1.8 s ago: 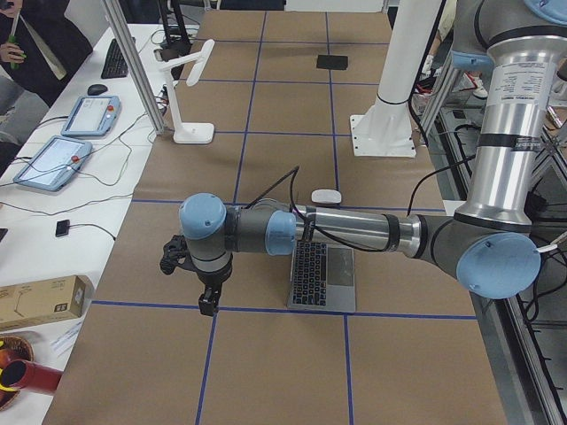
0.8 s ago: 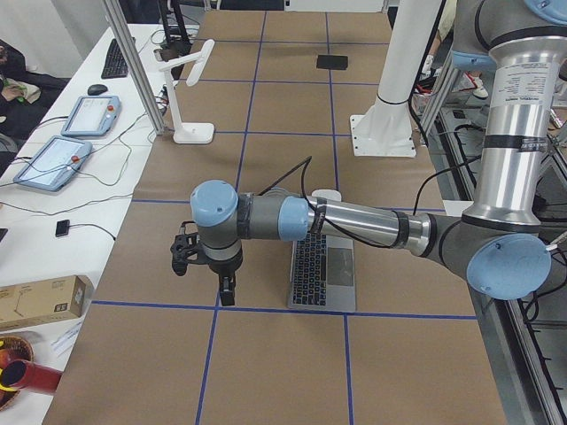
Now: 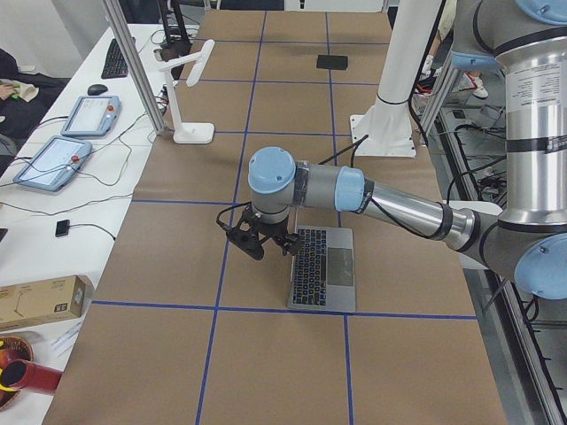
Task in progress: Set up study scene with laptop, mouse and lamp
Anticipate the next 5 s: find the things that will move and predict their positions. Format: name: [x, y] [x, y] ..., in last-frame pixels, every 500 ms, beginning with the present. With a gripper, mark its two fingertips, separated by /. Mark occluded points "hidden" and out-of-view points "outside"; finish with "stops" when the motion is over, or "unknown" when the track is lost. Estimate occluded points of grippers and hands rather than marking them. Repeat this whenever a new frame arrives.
grey laptop: [318, 265] [318, 265] [318, 265] [318, 265] [318, 265] [314, 256] [309, 245] [298, 225] [282, 198] [266, 171] [254, 152]
robot's left gripper: [284, 253]/[257, 233] [289, 234]/[261, 222] [298, 235]/[270, 227] [305, 234]/[277, 228] [308, 241]/[282, 235] [298, 243]/[292, 241] [290, 230]/[288, 230] [274, 196]/[272, 196] [256, 160]/[254, 160] [244, 133]/[242, 133] [231, 117]/[230, 116]
robot's right gripper: [304, 10]/[304, 3] [310, 12]/[311, 5] [311, 12]/[312, 6] stops

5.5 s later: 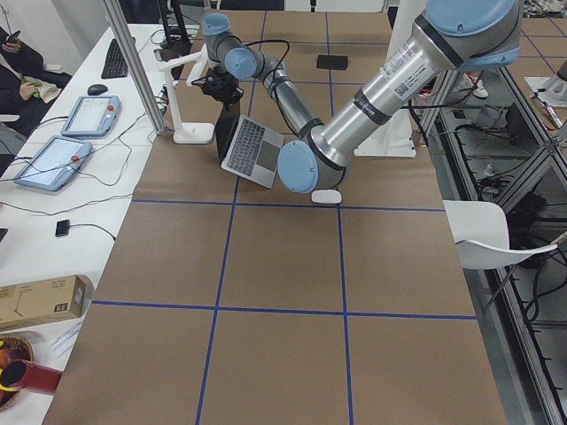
robot's left gripper: [229, 111]/[228, 111] [228, 112]/[226, 112] [227, 115]/[225, 115] [229, 122]/[228, 121] [228, 120]/[223, 118] [235, 116]/[219, 110] [251, 121]/[234, 108] [263, 138]/[253, 121] [256, 164]/[254, 145] [256, 195]/[261, 174] [261, 212]/[268, 189]
robot's right gripper: [314, 13]/[316, 7] [315, 14]/[316, 8] [316, 14]/[317, 8] [316, 14]/[317, 8] [316, 14]/[317, 8] [316, 14]/[318, 8] [317, 15]/[319, 9] [315, 14]/[317, 9] [311, 14]/[313, 9] [303, 15]/[304, 9] [307, 18]/[309, 14]

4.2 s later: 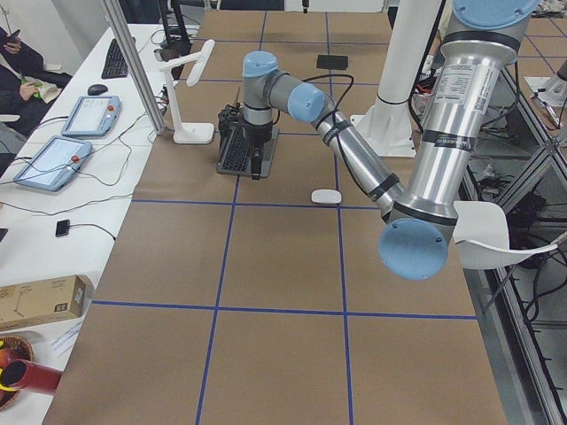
robot's left gripper: [256, 179]/[257, 159] [257, 205]/[263, 184] [264, 215]/[272, 191] [268, 222]/[277, 198] [269, 228]/[281, 204] [269, 229]/[280, 205] [268, 231]/[280, 207] [267, 233]/[280, 209] stops
robot's right gripper: [307, 15]/[309, 9] [303, 15]/[305, 10] [311, 20]/[313, 18] [319, 25]/[321, 23] [324, 32]/[323, 31] [328, 39]/[326, 38] [329, 44]/[327, 42] [327, 52]/[326, 48] [326, 55]/[325, 51] stops

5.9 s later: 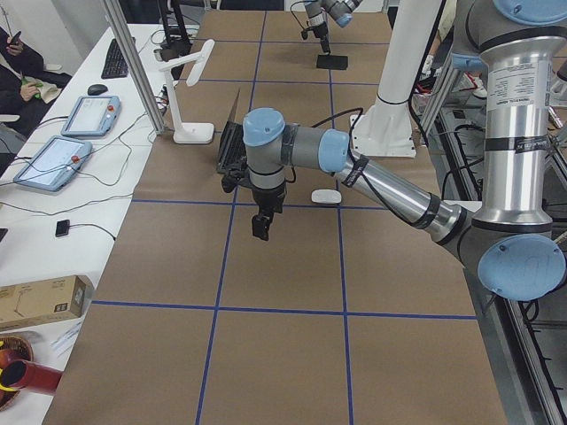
black mouse pad: [332, 62] [333, 63] [333, 64] [332, 64] [331, 64] [326, 64] [311, 65] [295, 67] [288, 70] [285, 73] [281, 85]
robot's left gripper: [265, 239]/[278, 214] [264, 241]/[278, 216] [264, 241]/[277, 216] [264, 241]/[277, 216] [262, 242]/[275, 216] [260, 243]/[273, 218] [257, 249]/[270, 222] stops
robot's right gripper: [331, 60]/[331, 55] [332, 60]/[332, 55] [333, 61]/[333, 58] [333, 60]/[333, 60] [333, 58]/[333, 58] [328, 54]/[328, 54] [316, 56]/[316, 56] [298, 58]/[298, 58] [287, 61]/[287, 61] [287, 67]/[287, 67] [285, 71]/[285, 71]

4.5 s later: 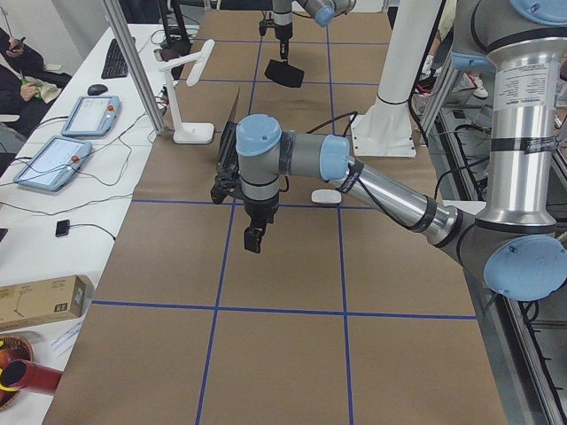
black mouse pad: [284, 73] [281, 85] [277, 97] [275, 107] stops
robot's left gripper: [256, 251]/[269, 224] [256, 251]/[269, 224] [256, 251]/[269, 224] [256, 251]/[269, 224] [255, 252]/[267, 225] [251, 242]/[258, 214] [253, 221]/[256, 194] [269, 195]/[270, 172] [291, 190]/[291, 171] [308, 197]/[309, 180] [315, 204]/[317, 188]
robot's right gripper: [287, 68]/[287, 67] [285, 71]/[285, 71] [281, 72]/[281, 72] [278, 75]/[279, 68] [278, 75]/[279, 64] [279, 71]/[280, 60] [284, 67]/[284, 55] [289, 57]/[287, 45] [294, 46]/[290, 35] stops

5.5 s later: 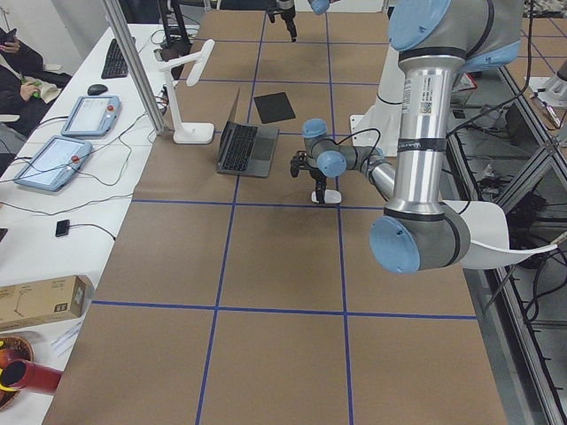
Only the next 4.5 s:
white computer mouse: [326, 197] [326, 197] [326, 197] [320, 177] [312, 150] [304, 123] [293, 107] [283, 92] [279, 91] [280, 97]
robot's left gripper: [322, 203]/[324, 187] [325, 206]/[327, 190] [325, 203]/[327, 192] [327, 195]/[328, 184] [317, 161]/[318, 151] [304, 130]/[305, 120] [293, 107]/[292, 98] [283, 94]/[281, 85] [278, 93]/[276, 84] [281, 104]/[279, 96]

